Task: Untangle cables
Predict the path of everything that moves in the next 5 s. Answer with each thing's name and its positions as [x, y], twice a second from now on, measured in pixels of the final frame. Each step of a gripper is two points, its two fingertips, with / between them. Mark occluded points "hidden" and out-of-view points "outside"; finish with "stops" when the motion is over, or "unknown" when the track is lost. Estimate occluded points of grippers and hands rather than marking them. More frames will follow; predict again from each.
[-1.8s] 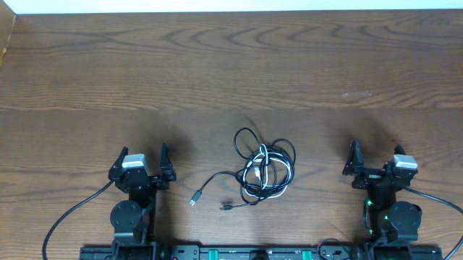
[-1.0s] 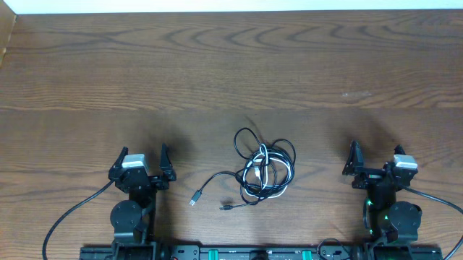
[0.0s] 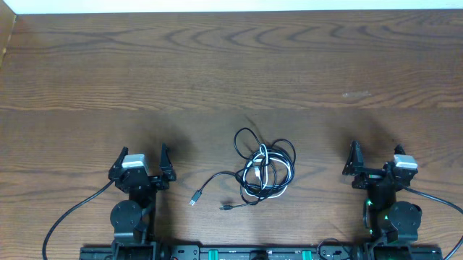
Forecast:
robot's left gripper: [128, 147]/[164, 145] [128, 147]/[164, 145] [129, 149]/[164, 147] [127, 149]/[163, 146] [126, 143]/[162, 140] [121, 132]/[158, 129] [119, 121]/[157, 120] [124, 124]/[161, 124] [133, 123]/[169, 123] [140, 126]/[175, 126] [163, 126]/[196, 133]

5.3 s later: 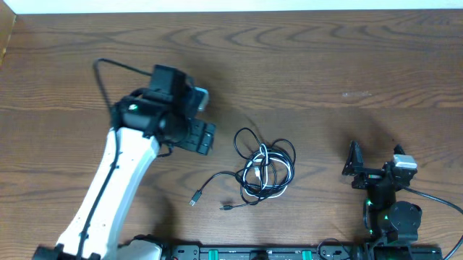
black cables: [260, 172] [260, 172] [260, 172] [260, 172] [260, 172] [260, 173] [245, 160] [223, 136] stops
white cable: [265, 173] [265, 173] [265, 173] [265, 173] [265, 173] [265, 174] [252, 161] [230, 134] stops
robot's left gripper: [183, 129]/[213, 140] [212, 127]/[240, 148] [236, 129]/[261, 155] [238, 128]/[263, 154] [232, 133]/[257, 156] [245, 143]/[246, 144] [225, 127]/[226, 128] [212, 105]/[215, 106] [188, 101]/[220, 112] [154, 112]/[196, 113] [118, 128]/[160, 118]
robot's right gripper: [354, 142]/[394, 146] [354, 142]/[394, 146] [354, 142]/[394, 146] [354, 142]/[394, 146] [354, 142]/[394, 146] [354, 142]/[394, 146] [354, 142]/[394, 146] [354, 142]/[394, 146] [354, 142]/[394, 146] [352, 139]/[389, 139] [353, 137]/[384, 136]

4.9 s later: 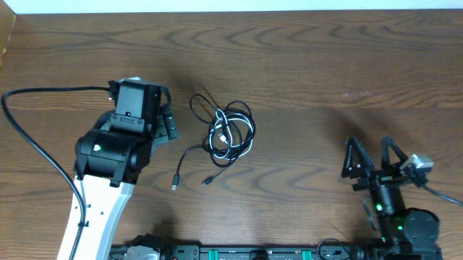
black cables: [223, 136] [223, 136] [223, 136] [223, 136] [223, 136] [225, 140] [239, 134] [256, 114] [254, 116] [256, 131] [260, 139]
white cable: [230, 134] [230, 134] [230, 134] [230, 134] [230, 134] [231, 138] [245, 131] [262, 111] [259, 114] [263, 129] [265, 134]
robot's right gripper: [351, 139]/[381, 138] [324, 130]/[354, 130] [274, 129]/[302, 122] [247, 128]/[274, 120] [242, 134]/[261, 128] [250, 132]/[250, 132] [264, 111]/[264, 111] [271, 98]/[271, 98] [262, 83]/[262, 83] [277, 83]/[277, 83] [284, 95]/[322, 92]

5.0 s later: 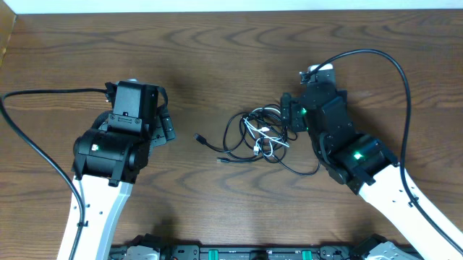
black cables: [260, 139] [260, 139] [260, 140] [258, 142] [253, 140] [258, 114] [260, 109] [259, 113] [257, 117] [257, 117] [245, 121]
white cable: [265, 134] [265, 134] [264, 134] [262, 134] [260, 129] [268, 102] [269, 101] [268, 103] [262, 105] [262, 107] [249, 108]
robot's left gripper: [117, 129]/[159, 119] [117, 129]/[159, 119] [117, 129]/[159, 119] [117, 129]/[159, 119] [117, 129]/[159, 119] [117, 129]/[159, 119] [117, 129]/[159, 119] [132, 120]/[172, 108] [206, 101]/[236, 104] [232, 98]/[251, 115] [225, 93]/[247, 110]
robot's right gripper: [284, 95]/[322, 92] [263, 102]/[300, 95] [249, 116]/[281, 108] [247, 130]/[265, 124] [255, 121]/[255, 121] [274, 94]/[274, 94] [275, 99]/[275, 99] [275, 100]/[275, 100] [268, 103]/[268, 103] [266, 106]/[266, 106] [251, 117]/[251, 117]

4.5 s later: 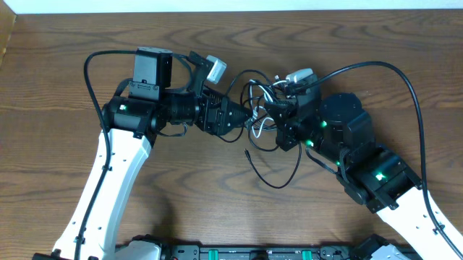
black cables: [257, 117] [245, 121] [233, 125] [218, 127] [197, 127] [188, 128] [193, 122] [214, 113] [237, 119] [261, 130] [284, 142]
white cable: [262, 107] [249, 108] [236, 109] [223, 111] [206, 114] [196, 106] [188, 99] [214, 88] [240, 96] [265, 109] [289, 121]
robot's left gripper: [232, 98]/[251, 115] [225, 93]/[247, 110] [180, 94]/[215, 100] [148, 102]/[187, 99] [107, 114]/[146, 103] [112, 113]/[138, 105] [149, 102]/[150, 101] [182, 92]/[183, 92] [235, 113]/[236, 113] [261, 129]/[261, 130] [264, 132]/[265, 133]
robot's right gripper: [266, 106]/[266, 106] [251, 117]/[251, 117] [250, 118]/[250, 118] [249, 124]/[249, 124] [276, 118]/[276, 118] [292, 113]/[292, 113] [294, 114]/[295, 113] [277, 121]/[306, 106] [266, 119]/[292, 102] [263, 119]/[287, 100] [292, 102]/[292, 102]

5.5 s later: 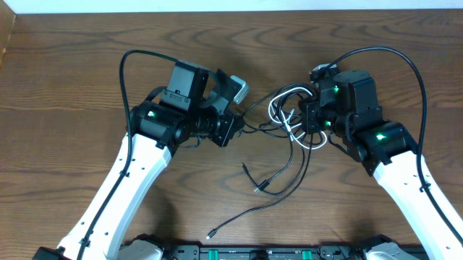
black cables: [281, 144] [271, 144] [266, 144] [260, 144] [259, 142] [259, 139] [261, 139] [260, 140] [257, 137] [234, 137] [201, 137]
white cable: [294, 121] [287, 123] [280, 126] [273, 129] [271, 128] [270, 127] [271, 130] [269, 130] [266, 128] [244, 127] [208, 121]
robot's left gripper: [244, 121]/[245, 122] [267, 112]/[270, 116] [265, 110]/[268, 113] [258, 101]/[277, 125] [232, 99]/[260, 117] [217, 92]/[249, 104] [239, 94]/[266, 112] [226, 88]/[256, 104] [239, 86]/[263, 100] [182, 93]/[204, 100] [160, 94]/[180, 96]
robot's right gripper: [301, 103]/[301, 103] [285, 106]/[285, 106] [271, 116]/[271, 116] [266, 119]/[266, 119] [274, 116]/[274, 116] [271, 119]/[271, 119] [270, 120]/[270, 120] [267, 124]/[267, 124] [266, 125]/[266, 125] [265, 127]/[265, 127] [271, 127]/[272, 126]

